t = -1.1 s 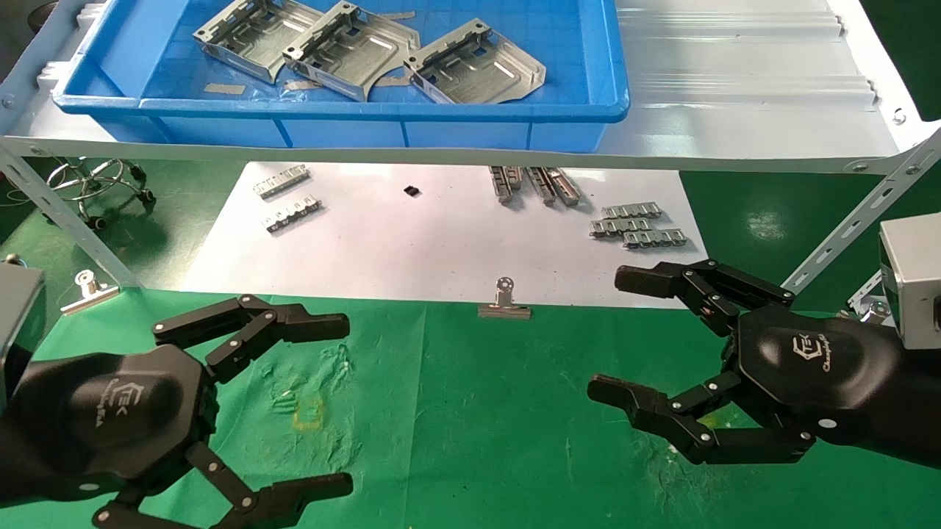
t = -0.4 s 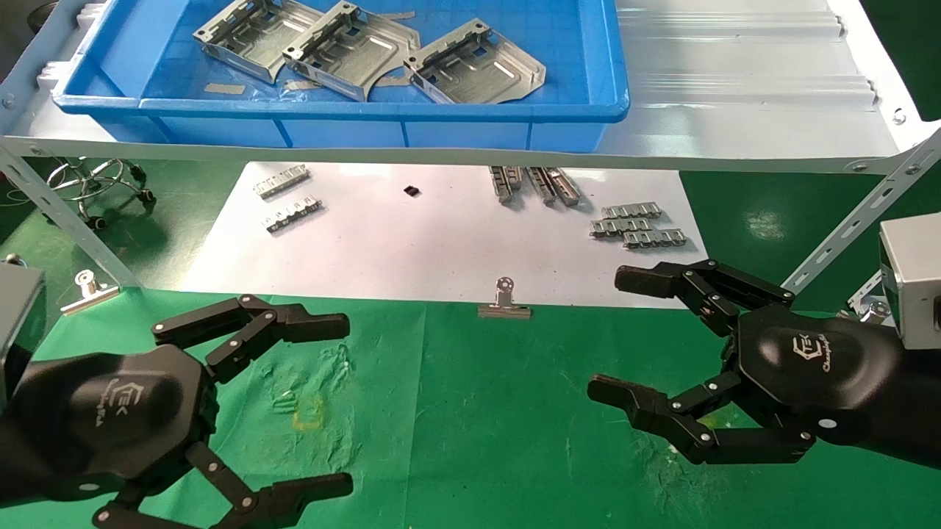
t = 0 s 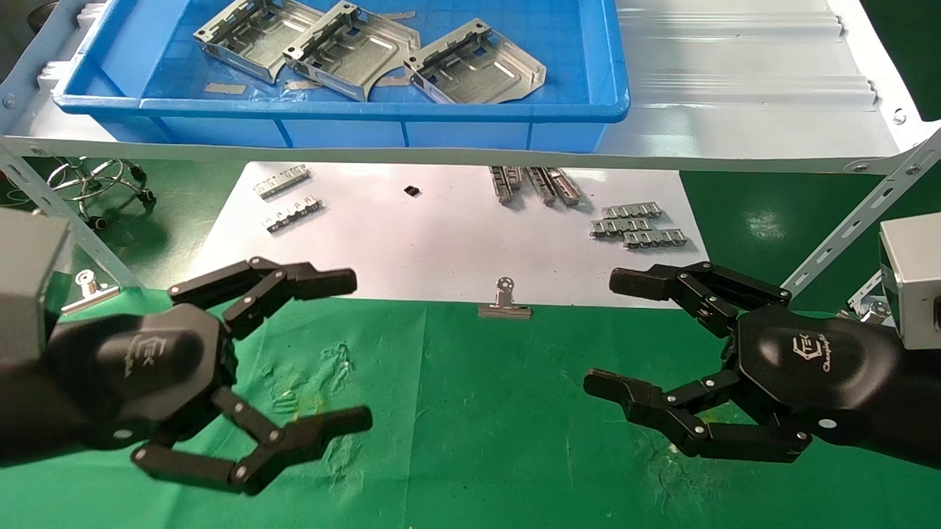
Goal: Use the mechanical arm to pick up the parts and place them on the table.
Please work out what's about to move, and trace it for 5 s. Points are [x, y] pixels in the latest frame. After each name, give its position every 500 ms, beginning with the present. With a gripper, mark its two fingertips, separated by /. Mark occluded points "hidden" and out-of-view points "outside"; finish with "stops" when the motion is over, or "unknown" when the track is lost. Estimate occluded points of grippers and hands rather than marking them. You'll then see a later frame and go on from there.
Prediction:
silver metal bracket: [260, 35] [260, 35] [260, 35] [260, 35] [259, 36] [253, 37] [254, 35] [254, 23] [246, 6] [260, 67] [276, 218]
robot's left gripper: [344, 391]/[333, 286] [357, 167]/[320, 101] [315, 53]/[269, 12] [275, 34]/[224, 4] [254, 32]/[198, 2] [246, 24]/outside [242, 19]/[213, 3] [230, 3]/outside outside outside [264, 164]/[262, 150]
robot's right gripper: [554, 378]/[575, 279] [545, 358]/[561, 290] [542, 334]/[549, 308] [543, 323]/[545, 317] stops

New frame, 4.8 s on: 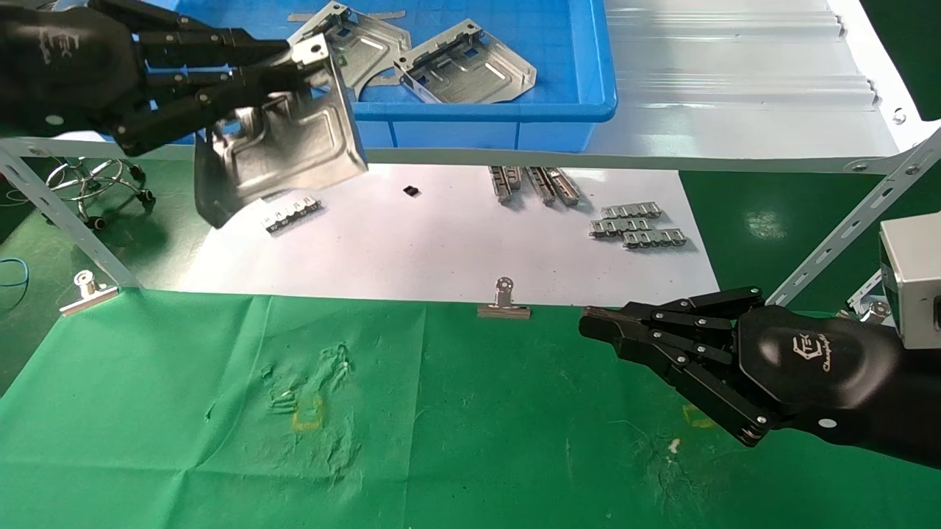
silver metal bracket: [279, 134] [270, 345] [270, 455] [285, 427] [296, 423] stops
robot's left gripper: [259, 75]/[255, 61] [281, 327]/[282, 314] [282, 412]/[285, 401] [299, 397]/[301, 387] [306, 397]/[308, 387] [309, 400]/[313, 376] [317, 435]/[325, 375] [330, 450]/[336, 360] [334, 459]/[338, 356] [327, 477]/[330, 358] [314, 501]/[321, 367]
robot's right gripper: [543, 323]/[545, 318] [543, 323]/[545, 318] [543, 323]/[545, 318] [543, 323]/[545, 318] [543, 323]/[545, 318] [543, 323]/[545, 318] [543, 324]/[545, 316] [542, 337]/[551, 304] [547, 362]/[564, 287] [555, 379]/[576, 279] [556, 381]/[578, 277]

